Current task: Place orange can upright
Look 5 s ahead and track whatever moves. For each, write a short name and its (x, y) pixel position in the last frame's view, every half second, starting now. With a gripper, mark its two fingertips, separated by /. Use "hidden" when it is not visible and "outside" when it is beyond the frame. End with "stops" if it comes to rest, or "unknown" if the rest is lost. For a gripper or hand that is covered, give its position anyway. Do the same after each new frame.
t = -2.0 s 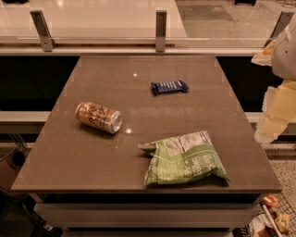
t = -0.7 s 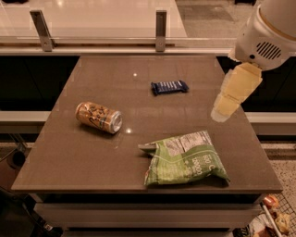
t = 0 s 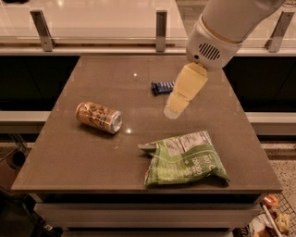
robot gripper: (170, 116)/(190, 58) (138, 115)/(161, 59) (126, 115)/(151, 59) (114, 114)/(145, 61) (99, 117)/(140, 68) (90, 120)/(133, 71) (83, 123)/(125, 75) (78, 127)/(120, 80) (80, 128)/(120, 84) (81, 130)/(121, 88) (84, 131)/(120, 93)

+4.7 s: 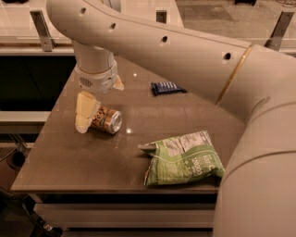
orange soda can: (99, 118) (99, 118) (99, 118) (100, 117) (101, 114) (103, 110) (105, 106) (109, 94) (108, 85) (103, 79) (99, 83)
robot gripper: (82, 131)/(121, 89) (86, 131)/(119, 94) (92, 129)/(108, 107) (94, 127)/(107, 107) (96, 123)/(108, 104) (99, 120)/(109, 101) (101, 116)/(111, 98) (103, 104)/(113, 86) (102, 95)/(110, 77) (99, 90)/(105, 72) (94, 94)/(100, 75)

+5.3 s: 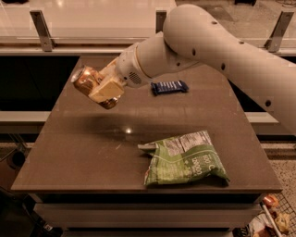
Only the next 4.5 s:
orange soda can: (96, 87) (92, 88) (91, 87) (90, 88) (90, 92) (92, 98) (95, 104) stops
robot gripper: (92, 98)/(97, 78) (89, 99)/(94, 78) (87, 98)/(92, 77) (87, 99)/(92, 78) (87, 104)/(92, 82) (88, 109)/(93, 87) (91, 114)/(97, 94) stops

